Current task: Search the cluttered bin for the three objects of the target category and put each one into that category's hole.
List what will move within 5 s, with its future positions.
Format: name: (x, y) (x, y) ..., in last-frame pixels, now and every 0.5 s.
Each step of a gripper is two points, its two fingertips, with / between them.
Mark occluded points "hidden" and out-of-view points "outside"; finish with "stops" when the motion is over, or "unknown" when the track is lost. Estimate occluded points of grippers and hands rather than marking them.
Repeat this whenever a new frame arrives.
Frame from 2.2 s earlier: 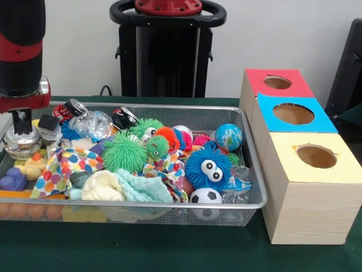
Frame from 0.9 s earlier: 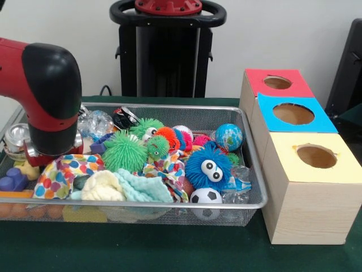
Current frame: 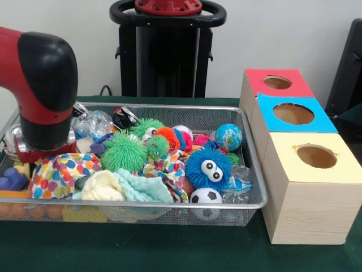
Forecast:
yellow plush duck: (27, 169) (31, 167) (31, 166) (31, 168) (32, 169) (32, 169) (29, 169) (26, 164) (22, 143) (16, 140) (14, 155)
crushed brown and silver can: hidden (61, 151) (61, 151) (62, 151) (62, 150) (62, 150) (61, 151) (58, 151) (50, 152) (40, 156) (36, 159)
crushed silver can: (21, 142) (22, 142) (22, 142) hidden hidden hidden hidden hidden (36, 116) (31, 125) (28, 131)
gripper: (60, 173)/(40, 179) (47, 167)/(25, 172) (46, 164)/(24, 169) (42, 163)/(21, 167) (40, 169)/(19, 173) (40, 169)/(19, 173) (29, 171)/(29, 171) (29, 171)/(29, 171) (25, 152)/(25, 152) (9, 118)/(9, 118) (22, 109)/(22, 109)

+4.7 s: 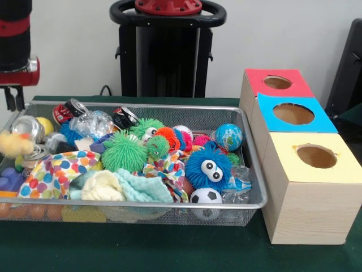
yellow plush duck: (14, 144) (14, 163) stops
gripper: (12, 111)/(12, 111) (21, 110)/(21, 110) (26, 111)/(26, 111) (74, 137)/(74, 137) (93, 150)/(93, 150) (70, 149)/(70, 149) (60, 150)/(60, 150) (47, 155)/(47, 155) (25, 158)/(25, 158) (11, 159)/(11, 159) (10, 166)/(10, 166)

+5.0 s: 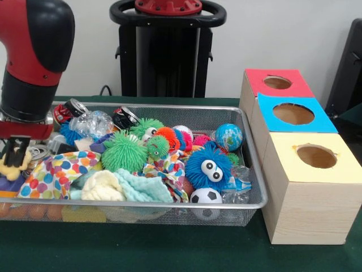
yellow plush duck: (13, 164) (13, 162) (12, 162) (10, 160) (5, 156) (3, 158) (3, 159) (4, 153) (3, 130) (1, 95) (2, 70)
crushed brown and silver can: (36, 159) (37, 159) (36, 160) (35, 160) (31, 158) (31, 158) (31, 158) (31, 158) (26, 153) (11, 127) (14, 105)
gripper: (10, 166)/(10, 166) (24, 166)/(9, 167) (26, 167)/(3, 169) (21, 164)/outside (11, 149)/outside (4, 150)/(4, 150) (2, 153)/(2, 153) (1, 148)/(1, 148) outside outside outside

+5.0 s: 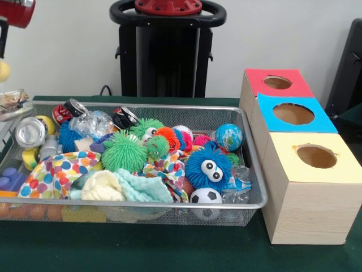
yellow plush duck: (2, 70) (8, 50) (33, 31) (53, 19) (69, 17) (80, 21) (91, 25) (101, 22) (104, 18) (102, 21) (104, 28)
crushed brown and silver can: (14, 105) (33, 95) (58, 81) (74, 69) (90, 68) (100, 74) (108, 80) (116, 78) (120, 76) (118, 79) (119, 85)
gripper: outside (4, 41)/(4, 41) (30, 25)/(30, 25) (53, 7)/(53, 7) (67, 4)/(67, 4) (78, 11)/(78, 11) (88, 17)/(88, 17) (99, 12)/(99, 12) (101, 5)/(101, 5) (99, 8)/(99, 8) (101, 17)/(101, 17)

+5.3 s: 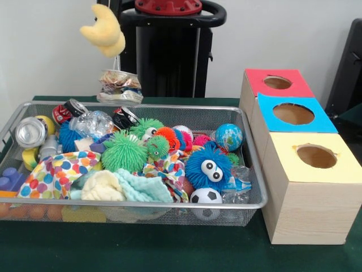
yellow plush duck: (105, 31) (107, 32) (118, 33) (124, 34) (120, 34) (118, 32) (121, 28) (137, 31) (155, 39) (152, 40) (97, 23)
crushed brown and silver can: (120, 88) (121, 88) (132, 89) (136, 90) (132, 91) (131, 90) (133, 88) (148, 93) (168, 101) (165, 101) (115, 87)
gripper: (102, 22)/(102, 22) (104, 23)/(104, 23) (116, 24)/(116, 24) (121, 25)/(121, 25) (118, 25)/(118, 25) (115, 23)/(115, 23) (117, 17)/(117, 17) (135, 21)/(135, 21) (155, 31)/(155, 31) (149, 30)/(149, 30) (98, 12)/(98, 12)

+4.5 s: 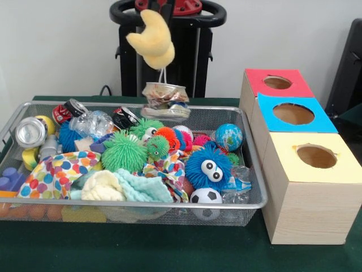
yellow plush duck: (152, 40) (97, 23) (79, 18) (105, 29) (125, 45) (124, 50) (135, 31) (140, 17) (112, 30) (97, 39) (113, 35)
crushed brown and silver can: (165, 101) (115, 87) (101, 83) (127, 93) (143, 105) (140, 106) (149, 80) (155, 62) (128, 86) (115, 102) (131, 95)
gripper: (152, 31)/(152, 31) (105, 15)/(105, 15) (69, 1)/(69, 1) (101, 16)/(101, 16) (126, 35)/(126, 35) (123, 40)/(123, 40) (133, 28)/(133, 28) outside (111, 22)/(111, 22) (91, 30)/(91, 30) (110, 25)/(110, 25)

